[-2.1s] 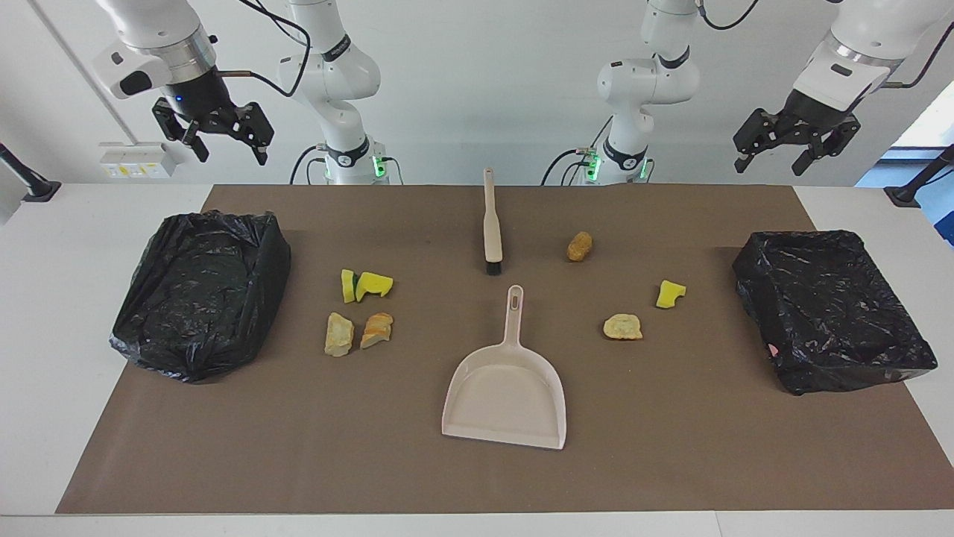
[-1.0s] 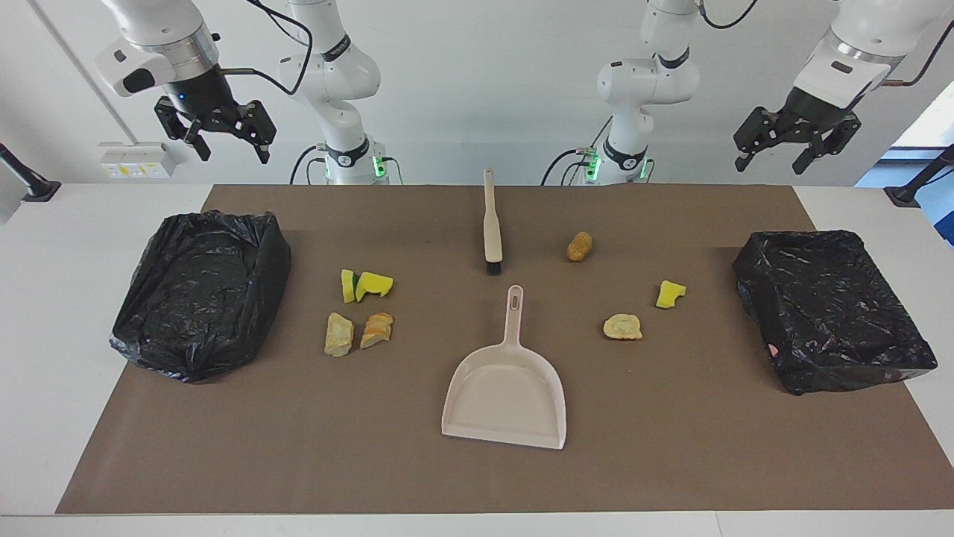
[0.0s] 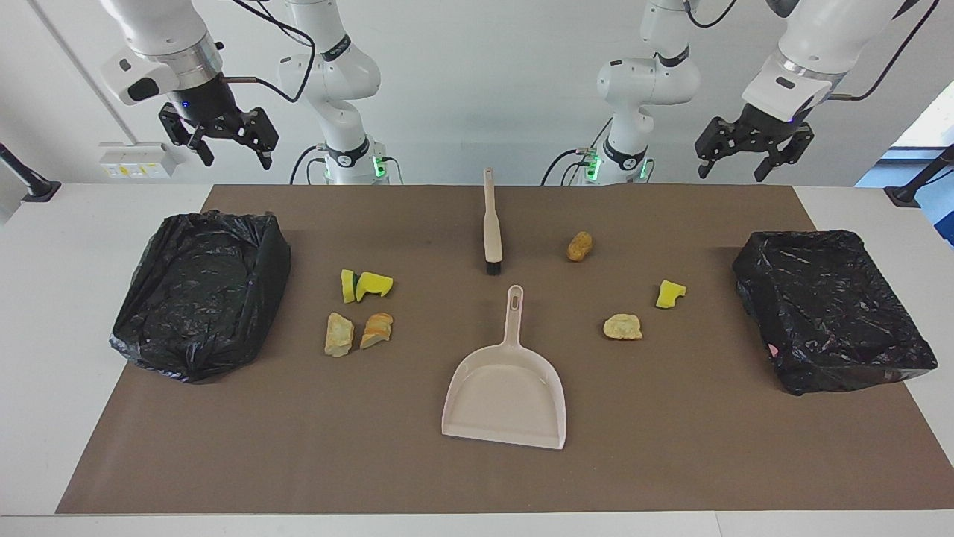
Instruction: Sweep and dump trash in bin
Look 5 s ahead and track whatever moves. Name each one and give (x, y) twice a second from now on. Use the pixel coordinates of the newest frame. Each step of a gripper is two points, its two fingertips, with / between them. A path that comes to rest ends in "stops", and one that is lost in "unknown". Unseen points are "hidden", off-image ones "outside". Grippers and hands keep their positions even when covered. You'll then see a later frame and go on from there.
beige hand brush: (492, 227) (492, 227) (492, 227) (492, 227) (492, 227) (507, 222) (552, 216) (588, 229) (621, 255) (663, 268) (688, 261)
brown bread roll: (580, 246) (580, 246) (580, 246) (580, 246) (580, 246) (580, 246) (581, 247) (596, 254) (630, 274) (660, 292) (657, 291)
robot's left gripper: (683, 179)/(734, 181) (564, 198)/(608, 200) (493, 195)/(529, 198) (475, 196)/(509, 199) (484, 201)/(500, 203) (507, 192)/(517, 192) (557, 181)/(567, 183) (594, 203)/(604, 205) (640, 236)/(650, 239) (664, 231)/(675, 234) (681, 231)/(692, 231)
robot's right gripper: (212, 163)/(265, 166) (212, 168)/(266, 171) (216, 171)/(269, 174) (253, 202)/(304, 204) (310, 241)/(359, 246) (334, 260)/(381, 267) (372, 289)/(416, 299) (452, 317)/(496, 325) (494, 327)/(537, 331) (490, 317)/(531, 321) (501, 321)/(515, 323)

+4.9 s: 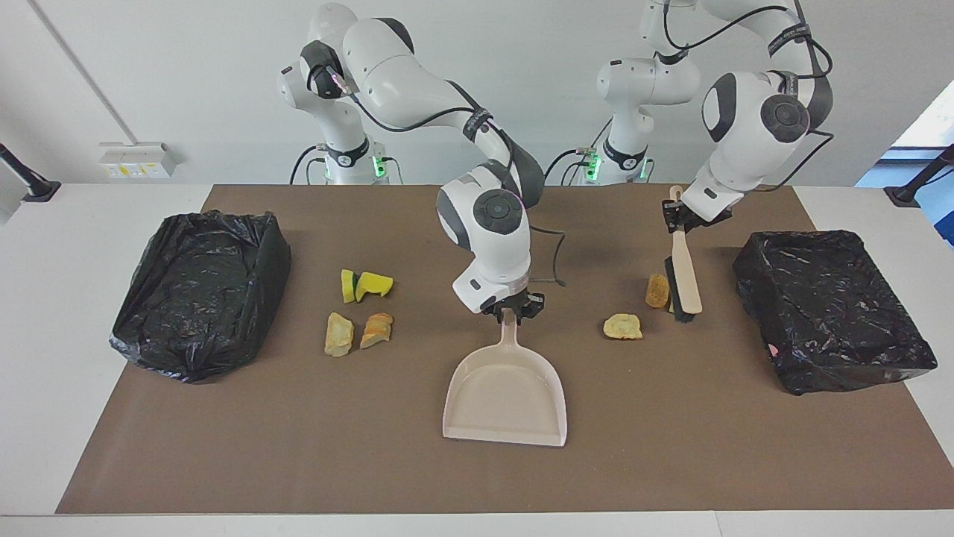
beige dustpan: (505, 386) (505, 380) (499, 347) (496, 303) (499, 290) stops
beige hand brush: (683, 263) (704, 258) (702, 259) (686, 270) (676, 286) (645, 301) (575, 292) (560, 255) (610, 240) (634, 252) (572, 254)
brown bread roll: (657, 291) (657, 291) (657, 291) (655, 290) (648, 290) (626, 288) (613, 285) (613, 285) (613, 285) (606, 285) (552, 285)
yellow sponge piece: (681, 298) (681, 298) (681, 298) (674, 303) (659, 308) (623, 309) (544, 292) (511, 282) stops
pale bread piece: (623, 327) (623, 327) (623, 327) (623, 327) (623, 327) (609, 330) (547, 323) (512, 317) stops
robot's left gripper: (673, 231)/(684, 231) (689, 230)/(699, 226) (669, 236)/(678, 232) (660, 249)/(670, 245) (658, 257)/(669, 256) (639, 268)/(650, 269) (571, 258)/(581, 260) (547, 228)/(557, 230) (601, 202)/(611, 200) (613, 229)/(622, 226) (557, 223)/(567, 223)
robot's right gripper: (499, 320)/(519, 322) (495, 309)/(510, 310) (441, 284)/(453, 276) (428, 263)/(436, 252) (439, 267)/(444, 256) stops

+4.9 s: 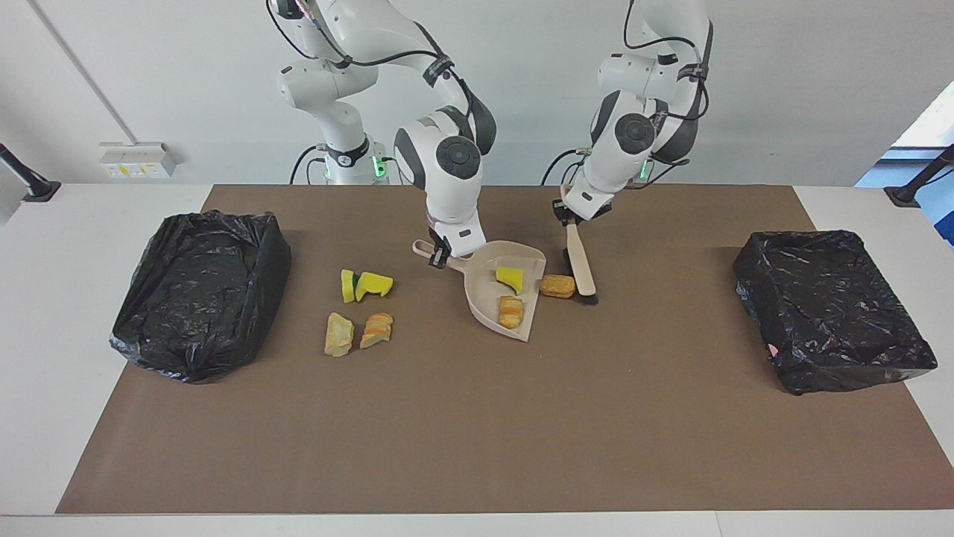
beige dustpan: (501, 285) (501, 285) (501, 285) (491, 287) (417, 295) (312, 279) (225, 261) (145, 224) (135, 224) (132, 222) (135, 207)
beige hand brush: (577, 255) (537, 245) (550, 238) (566, 222) (532, 200) (522, 203) (514, 205) stops
brown bread roll: (558, 285) (516, 285) (519, 285) (509, 287) (434, 298) (329, 282) (242, 265) (170, 230) (179, 235) (241, 249) (240, 249)
yellow sponge piece: (510, 277) (487, 289) (487, 289) (477, 290) (399, 295) (293, 278) (204, 260) (121, 221) (121, 228) (172, 257) (192, 272)
pale bread piece: (510, 310) (510, 310) (510, 310) (499, 313) (413, 327) (306, 311) (217, 294) (139, 255) (140, 261) (186, 286) (201, 295)
robot's left gripper: (563, 224)/(572, 224) (527, 213)/(537, 214) (547, 204)/(557, 203) (545, 181)/(555, 179) (517, 174)/(527, 173) (505, 180)/(514, 179) (503, 179)/(512, 179) (504, 183)/(513, 183) (498, 190)/(528, 187) (556, 191)/(599, 190) (623, 179)/(674, 180)
robot's right gripper: (441, 265)/(445, 254) (441, 265)/(445, 254) (440, 265)/(445, 254) (432, 264)/(438, 253) (352, 255)/(362, 245) (226, 236)/(239, 225) (105, 196)/(118, 186) (50, 173)/(65, 163) (52, 180)/(65, 170) (42, 175)/(55, 165) (44, 146)/(59, 136)

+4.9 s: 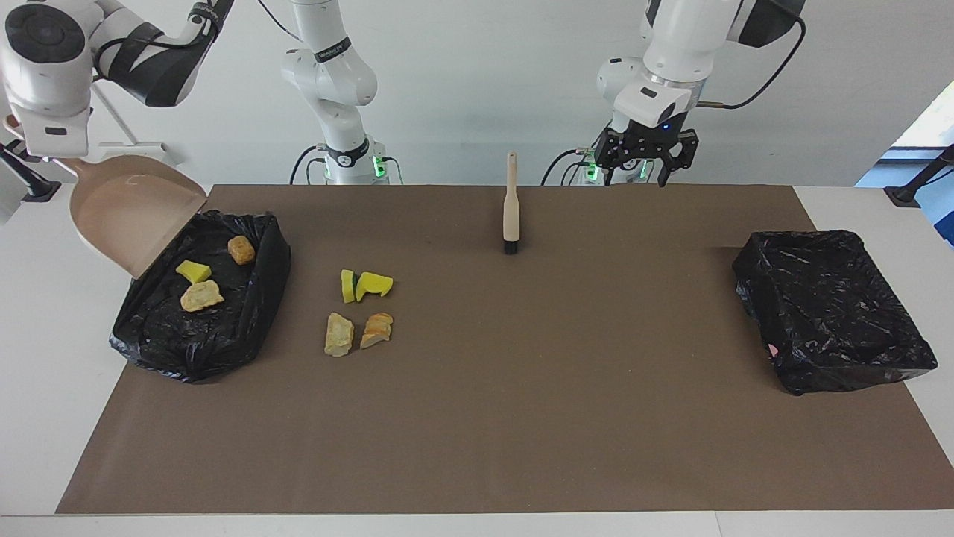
beige dustpan: (131, 207) (165, 204) (256, 236) (369, 273) (498, 332) (520, 336) (529, 343) stops
robot's left gripper: (614, 181)/(665, 182) (665, 177)/(719, 179) (716, 190)/(770, 192) (725, 183)/(778, 183) (726, 178)/(780, 178) (736, 177)/(789, 176) (736, 177)/(789, 176) (736, 184)/(791, 184) (648, 229)/(700, 232) (550, 277)/(595, 279) (512, 292)/(553, 295)
robot's right gripper: (43, 153)/(58, 143) (117, 144)/(135, 137) (268, 167)/(286, 165) (400, 218)/(415, 219) (495, 266)/(509, 266) (516, 274)/(530, 275) (507, 279)/(542, 279) (479, 235)/(522, 235) (486, 175)/(527, 173) (484, 153)/(520, 152) (496, 161)/(530, 161)

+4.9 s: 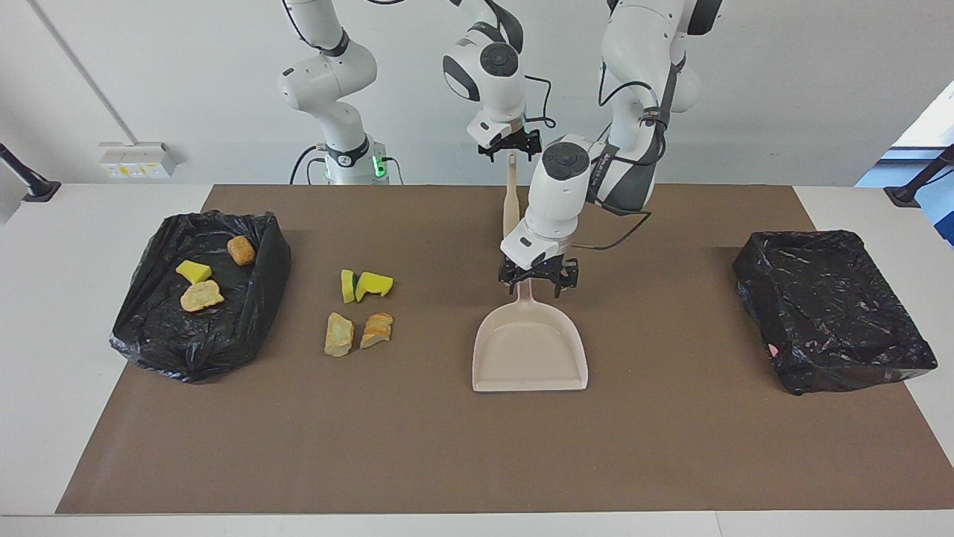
beige dustpan: (529, 343) (529, 343) (528, 343) (539, 331) (550, 319) (544, 310) (531, 300) (523, 294) (521, 287) stops
beige hand brush: (511, 209) (511, 209) (510, 207) (489, 204) (468, 201) (413, 237) (345, 292) (344, 308) (408, 286) (452, 270) (433, 257)
yellow sponge piece: (347, 285) (347, 285) (347, 285) (347, 285) (347, 285) (347, 285) (347, 285) (352, 281) (362, 280) stops
yellow sponge piece: (374, 285) (374, 285) (374, 285) (374, 285) (374, 285) (374, 285) (374, 285) (380, 282) (390, 274) stops
pale bread piece: (338, 334) (338, 334) (338, 334) (338, 334) (338, 334) (339, 334) (340, 334) (363, 324) (425, 301) (472, 286) (493, 279)
orange striped bread piece: (376, 330) (376, 330) (376, 330) (376, 330) (376, 330) (376, 330) (376, 330) (389, 324) (442, 307) (487, 294) (510, 291)
robot's left gripper: (512, 292)/(554, 295) (511, 291)/(547, 293) (522, 294)/(536, 295) (563, 280)/(576, 285) (587, 278)/(596, 287) (588, 270)/(593, 281) (572, 271)/(576, 281) (570, 271)/(575, 282) (566, 265)/(570, 275) stops
robot's right gripper: (494, 159)/(528, 159) (497, 170)/(530, 171) (505, 173)/(521, 173) (507, 173)/(517, 173) (468, 162)/(478, 164) (376, 184)/(387, 185) (300, 238)/(312, 238) (321, 268)/(333, 266) (393, 242)/(403, 240) (455, 218)/(465, 215) (443, 208)/(453, 205)

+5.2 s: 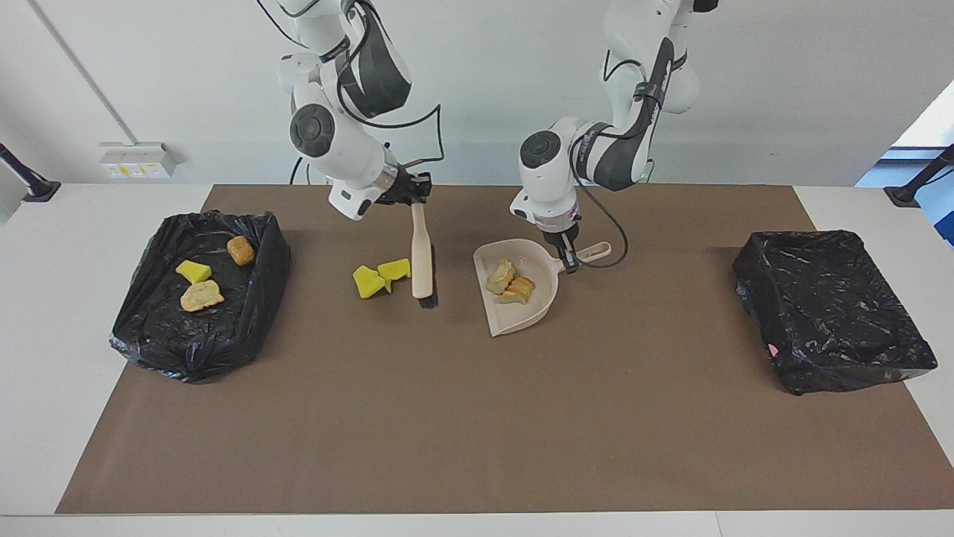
beige dustpan: (520, 282) (520, 282) (520, 282) (520, 282) (520, 282) (519, 284) (519, 285) (524, 284) (570, 270) (668, 253) (770, 250)
beige hand brush: (422, 252) (356, 249) (363, 252) (427, 255) (468, 253) (484, 249) (468, 243) (439, 233) (446, 229) (468, 231) (491, 233)
yellow sponge piece: (368, 282) (368, 282) (393, 283) (453, 286) (491, 286) (507, 286) (505, 287) (501, 287) (546, 274) (642, 256) (745, 255)
yellow sponge piece: (395, 270) (395, 270) (414, 267) (460, 261) (494, 256) (509, 256) (505, 258) (501, 260) (543, 244) (632, 226) (726, 226)
pale bread piece: (499, 277) (499, 277) (500, 277) (500, 276) (513, 274) (523, 273) (522, 272) (524, 270) (568, 256) (662, 237) (759, 236)
orange striped bread piece: (517, 291) (517, 291) (517, 291) (517, 291) (526, 291) (534, 292) (533, 293) (536, 293) (582, 279) (681, 262) (784, 259)
robot's left gripper: (566, 262)/(570, 272) (566, 263)/(570, 273) (566, 263)/(570, 273) (566, 263)/(570, 273) (567, 263)/(570, 273) (566, 265)/(570, 275) (566, 265)/(570, 275) (571, 265)/(575, 275) (623, 249)/(627, 260) (722, 230)/(730, 241) (821, 225)/(834, 235)
robot's right gripper: (416, 203)/(427, 201) (329, 201)/(340, 201) (345, 206)/(355, 206) (410, 215)/(419, 213) (477, 208)/(486, 205) (481, 207)/(490, 205) (455, 195)/(465, 192) (428, 187)/(439, 186) (432, 185)/(443, 184) (477, 189)/(487, 188) (493, 194)/(503, 194)

